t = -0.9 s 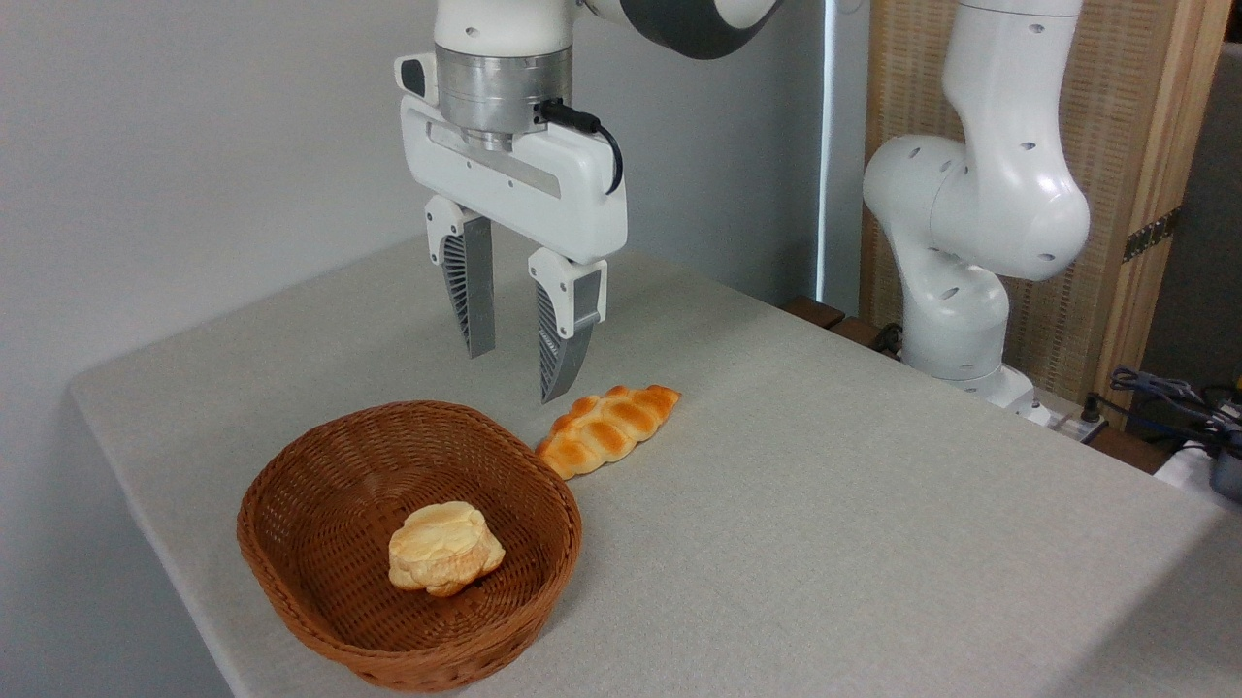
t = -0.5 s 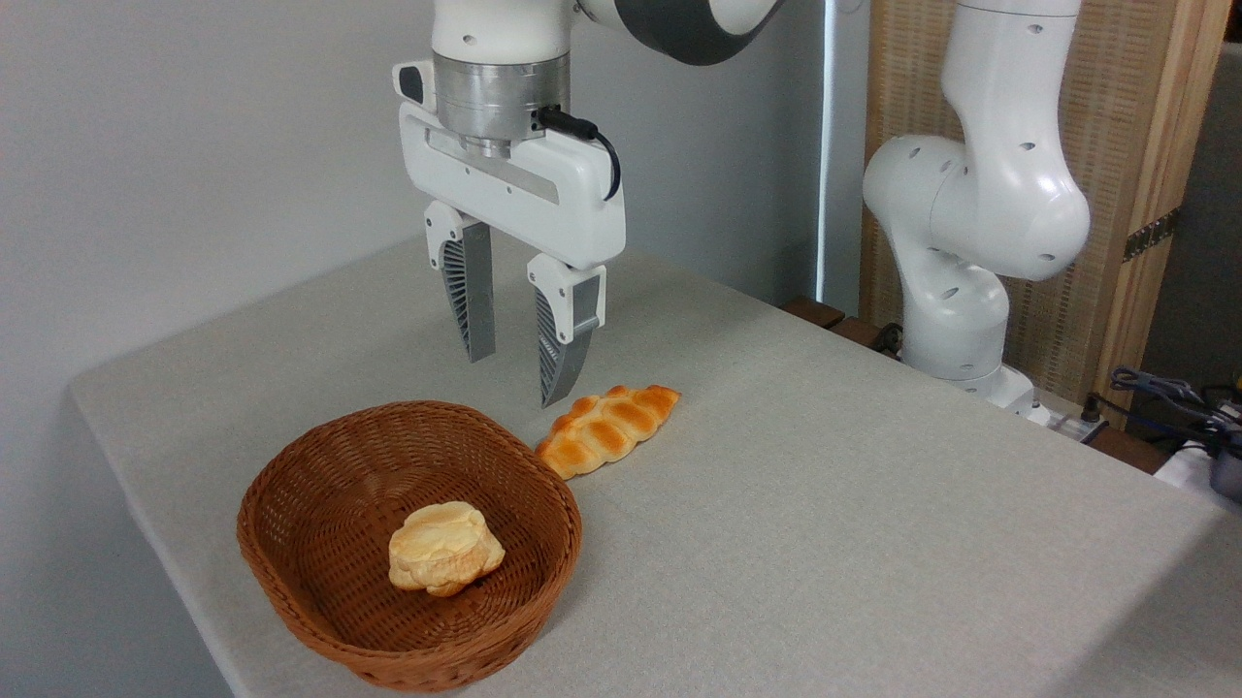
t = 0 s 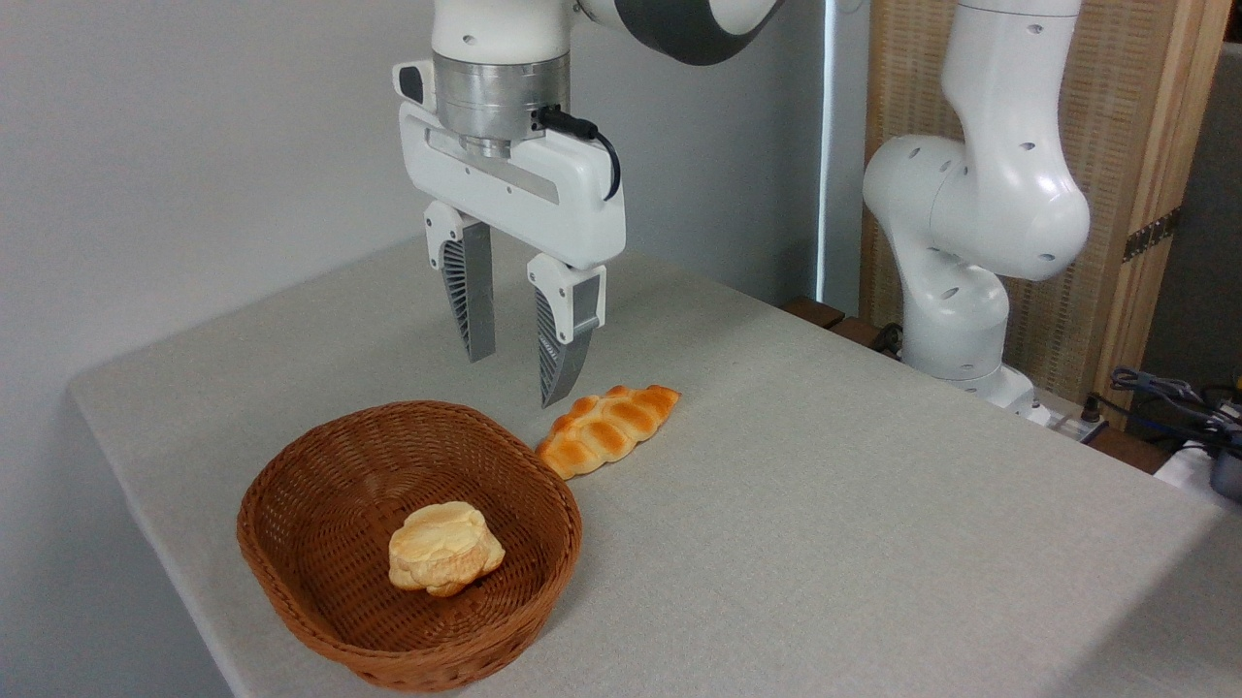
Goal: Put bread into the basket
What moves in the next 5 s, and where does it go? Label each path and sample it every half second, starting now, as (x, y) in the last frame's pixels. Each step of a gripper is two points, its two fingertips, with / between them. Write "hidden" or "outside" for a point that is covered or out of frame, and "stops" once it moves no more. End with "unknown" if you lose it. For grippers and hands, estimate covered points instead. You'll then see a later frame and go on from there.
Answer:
braided golden bread loaf: (607, 429) (607, 429) (607, 429) (607, 429) (607, 429) (607, 429) (611, 430) (611, 430) (602, 416) (558, 346) (475, 383)
robot gripper: (479, 359)/(551, 403) (479, 359)/(551, 403) (498, 360)/(567, 404) (544, 365)/(605, 406) (585, 370)/(641, 409) (581, 396)/(628, 428) (583, 409)/(629, 448) (591, 416)/(627, 448) (591, 407)/(615, 430) (556, 339)/(576, 361) (472, 369)/(500, 399)

